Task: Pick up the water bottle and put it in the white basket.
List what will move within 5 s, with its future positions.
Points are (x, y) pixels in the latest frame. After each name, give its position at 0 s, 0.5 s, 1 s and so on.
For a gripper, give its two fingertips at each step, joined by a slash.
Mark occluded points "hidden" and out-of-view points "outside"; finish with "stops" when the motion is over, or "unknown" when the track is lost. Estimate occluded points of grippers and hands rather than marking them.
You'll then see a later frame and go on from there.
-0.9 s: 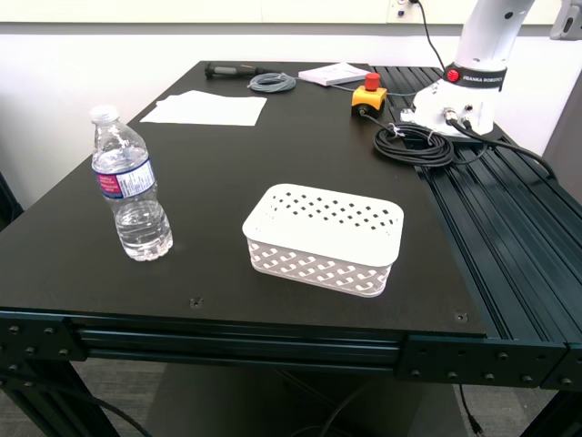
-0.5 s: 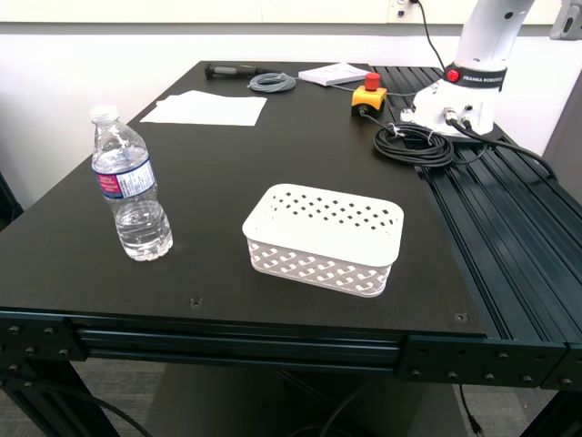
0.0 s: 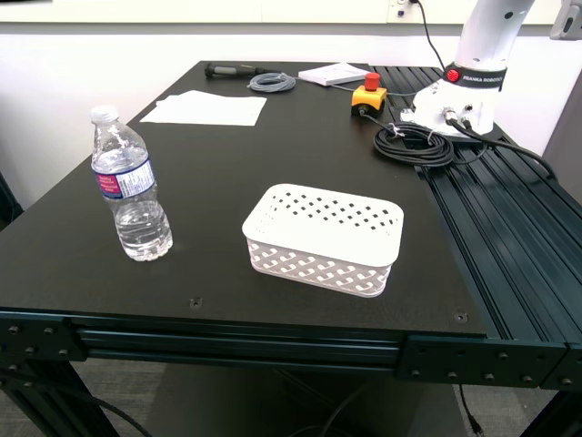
clear plastic water bottle: (130, 187) (130, 187) (130, 187) (129, 187) (128, 189) (132, 188) (144, 183) (158, 184) (184, 162) (237, 90) (264, 123)
black robot gripper: outside outside outside (76, 117)/(107, 111) (85, 127)/(115, 119) (94, 134)/(122, 124) (101, 135)/(127, 126) (125, 137)/(150, 131) (162, 109)/(188, 105) (205, 24)/(232, 19) (247, 52)/(273, 46)

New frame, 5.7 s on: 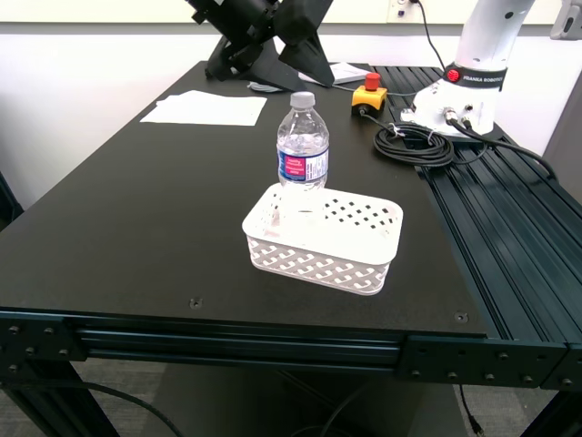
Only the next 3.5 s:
black robot gripper: (306, 92)/(330, 85) (315, 54)/(343, 43) (322, 27)/(352, 13) stops

